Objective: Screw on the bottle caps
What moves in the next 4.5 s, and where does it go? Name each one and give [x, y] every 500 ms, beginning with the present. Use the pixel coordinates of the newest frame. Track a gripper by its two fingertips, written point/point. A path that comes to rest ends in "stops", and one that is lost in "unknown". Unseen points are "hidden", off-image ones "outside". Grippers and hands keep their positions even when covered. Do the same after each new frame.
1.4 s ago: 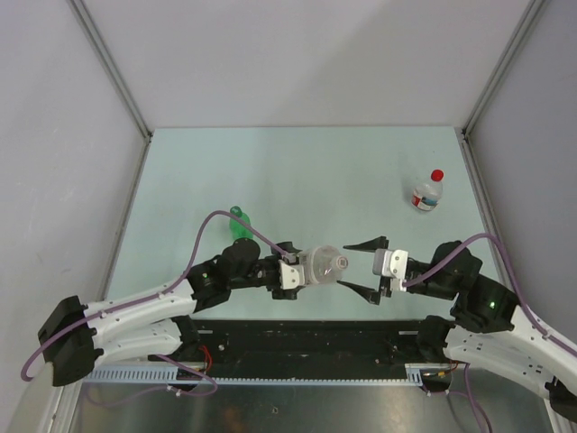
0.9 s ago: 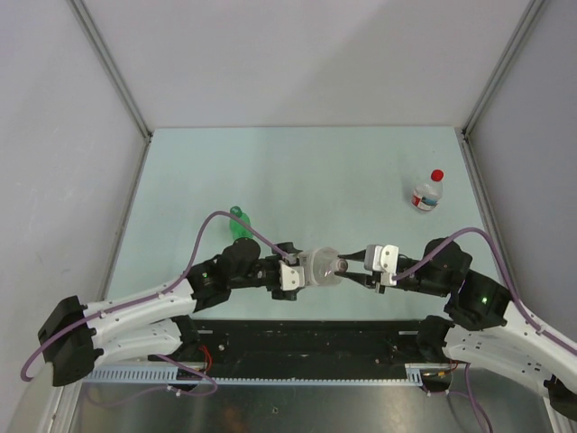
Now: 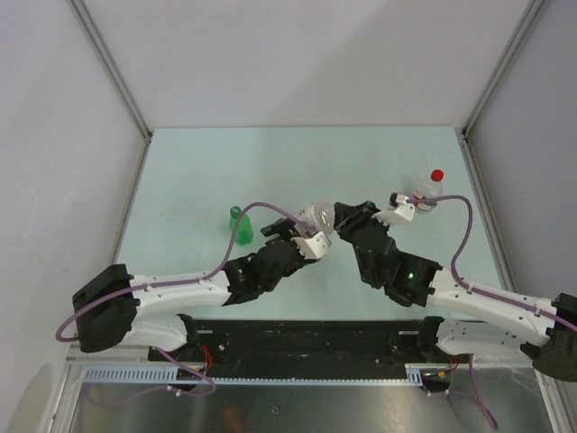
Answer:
clear bottle with white cap: [312, 221] [308, 230] [309, 259] [311, 273] [308, 273] [307, 249] [306, 236] [315, 231] [333, 229] [350, 226]
robot's left gripper: [284, 220]/[301, 242] [285, 224]/[304, 246] [296, 249]/[303, 279] [297, 261]/[300, 292] [298, 261]/[300, 292] [292, 240]/[304, 267] [289, 234]/[305, 258] [286, 228]/[307, 255] [269, 223]/[295, 243] [258, 232]/[286, 244]
robot's right gripper: [340, 204]/[346, 208] [317, 203]/[345, 198] [329, 273]/[338, 231] [326, 280]/[327, 253] [327, 276]/[328, 263] [319, 230]/[326, 222] [316, 216]/[332, 209] [325, 206]/[332, 203] [357, 196]/[369, 194] [365, 196]/[399, 196]

